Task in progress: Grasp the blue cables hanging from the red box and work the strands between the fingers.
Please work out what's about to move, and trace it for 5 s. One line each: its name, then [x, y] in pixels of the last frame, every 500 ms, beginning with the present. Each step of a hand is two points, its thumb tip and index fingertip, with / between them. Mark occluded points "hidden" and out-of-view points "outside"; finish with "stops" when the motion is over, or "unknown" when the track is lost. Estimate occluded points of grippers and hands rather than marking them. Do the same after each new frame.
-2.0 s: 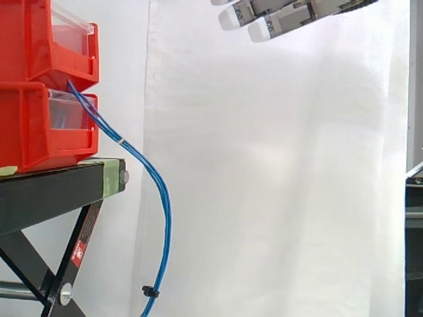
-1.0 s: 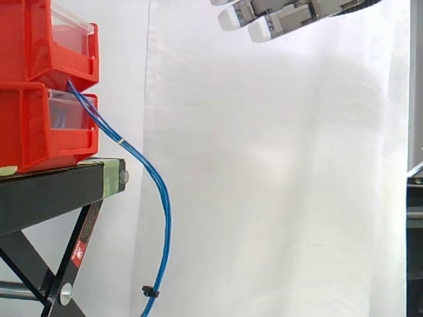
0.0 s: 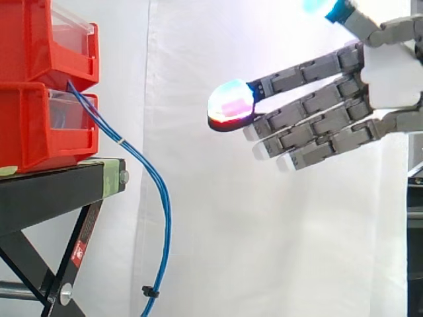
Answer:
blue cable bundle: [153, 177] [153, 177] [153, 177] [153, 177] [152, 177] [150, 178] [148, 179] [144, 180] [139, 182] [140, 181] [154, 179]
five-fingered robot hand: [303, 0]/[211, 107] [254, 78]/[176, 186] [216, 110]/[135, 200] [199, 118]/[118, 207] [175, 143]/[94, 230] [151, 168]/[70, 253] [131, 187]/[50, 270] [127, 180]/[42, 268] [123, 173]/[34, 266] [118, 176]/[34, 268] [115, 181]/[36, 269]

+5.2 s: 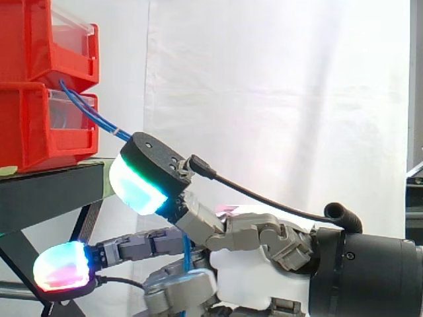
blue cable bundle: [161, 178] [174, 180] [179, 179] [181, 177] [196, 170] [197, 166] [200, 162] [206, 158] [212, 161] stops
five-fingered robot hand: [114, 182]/[36, 269] [114, 184]/[34, 286] [114, 176]/[44, 279] [118, 164]/[52, 264] [141, 125]/[86, 224] [139, 104]/[90, 201] [142, 90]/[97, 188] [150, 69]/[107, 166] [152, 65]/[110, 162] stops

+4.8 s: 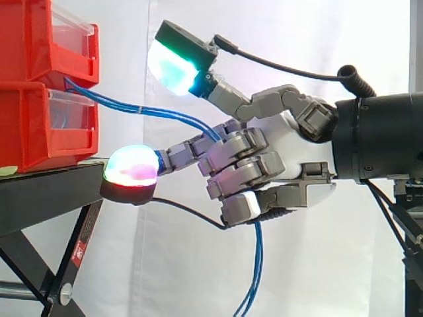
five-fingered robot hand: [152, 65]/[110, 162] [152, 65]/[110, 162] [152, 65]/[110, 162] [151, 65]/[109, 162] [151, 65]/[108, 162] [151, 65]/[108, 162] [151, 65]/[108, 162] [151, 65]/[108, 162] [143, 59]/[114, 136] [136, 53]/[120, 110] [135, 64]/[128, 102]

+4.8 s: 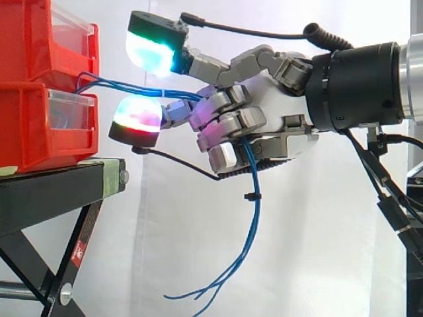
blue cable bundle: [211, 163] [211, 162] [216, 162] [219, 149] [217, 148] [222, 151] [225, 142] [223, 129] [226, 126] [229, 129] [225, 129]
five-fingered robot hand: [133, 55]/[124, 104] [138, 75]/[132, 100] [141, 89]/[138, 102] [137, 74]/[132, 84] [136, 75]/[132, 85] [139, 80]/[131, 90] [138, 75]/[124, 86] [134, 50]/[134, 63] [133, 32]/[136, 55] [134, 29]/[130, 63] [135, 25]/[135, 62]

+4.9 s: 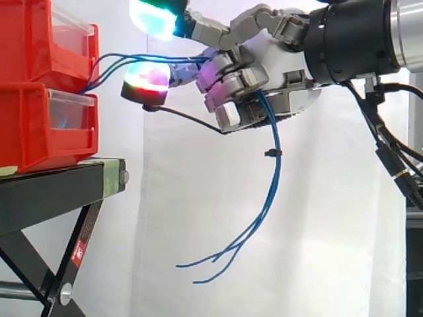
five-fingered robot hand: [135, 23]/[134, 62] [133, 36]/[140, 58] [133, 50]/[142, 58] [134, 63]/[133, 68] [133, 63]/[132, 68] [134, 65]/[133, 70] [137, 72]/[129, 77] [140, 76]/[125, 80] [136, 67]/[128, 71] [138, 67]/[117, 72] [141, 66]/[114, 73]

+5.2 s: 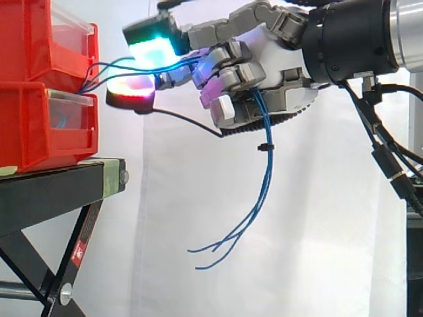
five-fingered robot hand: [139, 63]/[116, 69] [135, 21]/[137, 49] [142, 30]/[145, 52] [148, 40]/[152, 56] [146, 35]/[154, 54] [144, 44]/[151, 63] [140, 46]/[151, 61] [133, 33]/[150, 48] [132, 37]/[151, 48] [131, 33]/[153, 46] [130, 29]/[156, 45]

